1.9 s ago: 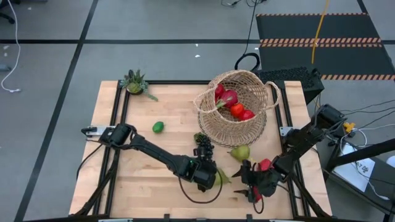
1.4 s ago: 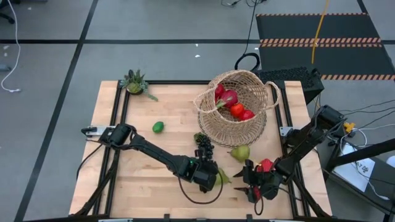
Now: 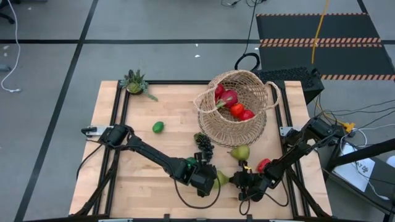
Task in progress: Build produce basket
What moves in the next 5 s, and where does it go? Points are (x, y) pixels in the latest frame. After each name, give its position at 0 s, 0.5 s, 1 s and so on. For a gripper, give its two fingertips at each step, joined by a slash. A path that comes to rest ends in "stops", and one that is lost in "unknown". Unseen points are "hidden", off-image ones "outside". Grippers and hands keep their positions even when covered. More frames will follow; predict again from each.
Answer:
green pear: (220, 179) (222, 180) (227, 169) (231, 154) (235, 145) (235, 146) (235, 149) (236, 155) (236, 156) (238, 161) (240, 166)
robot's left gripper: (211, 168)/(212, 175) (210, 168)/(210, 175) (204, 154)/(205, 161) (204, 140)/(205, 147) (203, 135)/(204, 142) (203, 138)/(204, 146) (203, 138)/(204, 146) (203, 138)/(204, 146) (203, 138)/(203, 145) (203, 137)/(203, 144) (205, 133)/(206, 140)
robot's right gripper: (229, 181)/(229, 181) (232, 181)/(232, 181) (237, 167)/(237, 167) (239, 151)/(239, 151) (241, 141)/(241, 140) (238, 141)/(238, 140) (238, 141)/(238, 140) (239, 144)/(239, 144) (240, 143)/(240, 143) (242, 150)/(242, 150) (244, 154)/(244, 154)

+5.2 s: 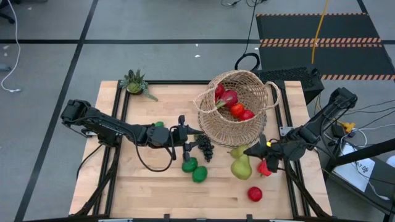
green pear: (241, 168) (235, 162) (229, 157) (231, 131) (232, 105) (234, 87) (237, 90) (239, 90) stops
robot's right gripper: (244, 153)/(244, 153) (242, 152)/(242, 151) (233, 156)/(233, 156) (228, 126)/(228, 126) (235, 103)/(235, 102) (246, 94)/(246, 94) (249, 96)/(249, 96) (253, 92)/(253, 91) (250, 94)/(253, 89) (245, 108)/(249, 101) (243, 135)/(245, 127)

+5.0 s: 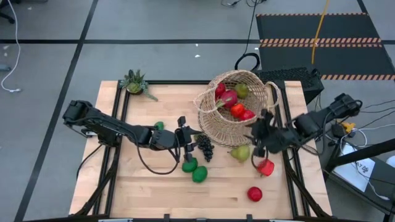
green pear: (240, 153) (240, 153) (240, 153) (240, 153) (240, 153) (239, 152) (238, 152) (237, 152) (236, 150) (232, 151) (230, 155)
robot's left gripper: (204, 133)/(205, 141) (217, 140)/(218, 148) (226, 146)/(227, 153) (227, 144)/(227, 151) (227, 148)/(227, 154) (227, 149)/(227, 156) (225, 149)/(225, 155) (226, 151)/(226, 154) (225, 151)/(225, 151) (221, 150)/(221, 150) (218, 150)/(218, 150)
robot's right gripper: (243, 135)/(245, 127) (245, 164)/(245, 156) (249, 165)/(249, 157) (249, 161)/(250, 154) (248, 158)/(249, 152) (245, 156)/(246, 149) (245, 156)/(246, 149) (244, 157)/(245, 150) (244, 157)/(245, 150) (246, 158)/(246, 151) (244, 161)/(245, 154)

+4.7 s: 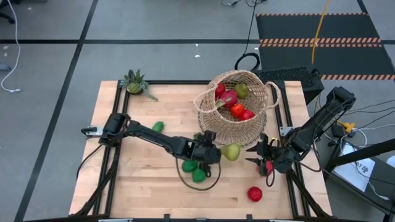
green pear: (231, 152) (229, 157) (226, 162) (228, 162) (231, 162) (232, 161) (235, 154) (240, 143) (243, 133) (243, 126) (243, 124)
robot's left gripper: (219, 149)/(219, 149) (218, 150)/(218, 150) (218, 151)/(218, 151) (220, 150)/(220, 150) (223, 150)/(222, 150) (223, 150)/(223, 150) (223, 149)/(223, 149) (228, 143)/(228, 144) (233, 137)/(233, 137) (235, 136)/(235, 136) (236, 137)/(236, 138)

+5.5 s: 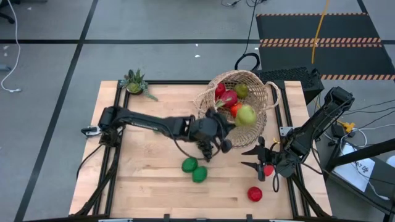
green pear: (245, 116) (239, 89) (235, 82) (237, 91) (236, 102) (230, 113) (229, 117) stops
robot's left gripper: (235, 125)/(235, 126) (228, 96)/(228, 96) (223, 91)/(223, 92) (228, 102)/(228, 102) (227, 103)/(227, 104) (227, 102)/(228, 106) (226, 103)/(227, 107) (215, 126)/(216, 130) (219, 158)/(220, 162) (219, 162)/(220, 166) (218, 161)/(219, 165)
robot's right gripper: (241, 162)/(242, 154) (241, 162)/(241, 155) (241, 162)/(241, 154) (241, 164)/(241, 156) (243, 167)/(242, 159) (249, 167)/(247, 159) (249, 168)/(248, 160) (248, 169)/(247, 161) (253, 175)/(250, 168) (261, 181)/(257, 174) (263, 181)/(259, 176)

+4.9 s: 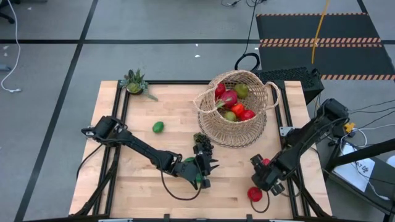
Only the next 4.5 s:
red bell pepper: (265, 167) (265, 167) (265, 166) (265, 166) (263, 166) (260, 165) (257, 165) (251, 162) (244, 159) (240, 157)
robot's right gripper: (262, 183)/(258, 176) (262, 179)/(260, 176) (263, 178)/(260, 175) (264, 178)/(261, 175) (263, 177)/(262, 176) (261, 175)/(260, 175) (253, 175)/(252, 174) (248, 172)/(247, 171) (240, 165)/(240, 164) (236, 159)/(236, 158)

